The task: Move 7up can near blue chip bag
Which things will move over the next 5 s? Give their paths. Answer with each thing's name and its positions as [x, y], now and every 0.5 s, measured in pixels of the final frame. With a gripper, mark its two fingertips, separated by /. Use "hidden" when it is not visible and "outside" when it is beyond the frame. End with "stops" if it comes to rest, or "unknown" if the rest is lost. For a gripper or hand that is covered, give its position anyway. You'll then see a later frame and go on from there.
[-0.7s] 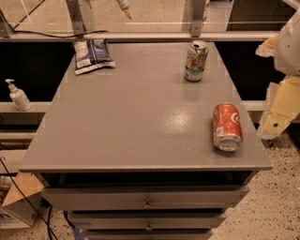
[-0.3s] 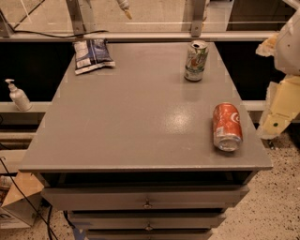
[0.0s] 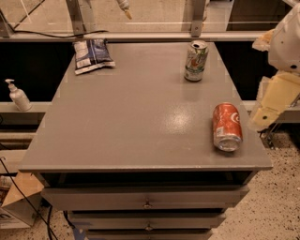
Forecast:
robot gripper with yellow fingers: [255, 127]/[254, 45] [239, 103]/[246, 37] [233, 95]/[246, 36] [229, 96]/[248, 39] [217, 96]/[242, 45] [213, 90]/[240, 45] [206, 89]/[234, 45] [196, 85]/[226, 44] [187, 79]/[215, 44] [181, 73]/[206, 44] [181, 67]/[199, 46]

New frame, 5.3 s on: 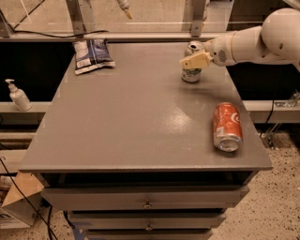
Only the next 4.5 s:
7up can: [193, 62] [189, 62] [186, 62] [180, 62] [164, 58] [148, 53] [134, 54] [121, 59] [116, 60] [118, 59]
robot gripper with yellow fingers: [182, 64]/[195, 48] [180, 62]/[189, 50] [178, 62]/[186, 50] [173, 62]/[180, 50] [157, 58]/[164, 45] [140, 54]/[147, 40] [126, 56]/[133, 41] [112, 60]/[120, 45] [107, 61]/[115, 46] [108, 63]/[118, 45]

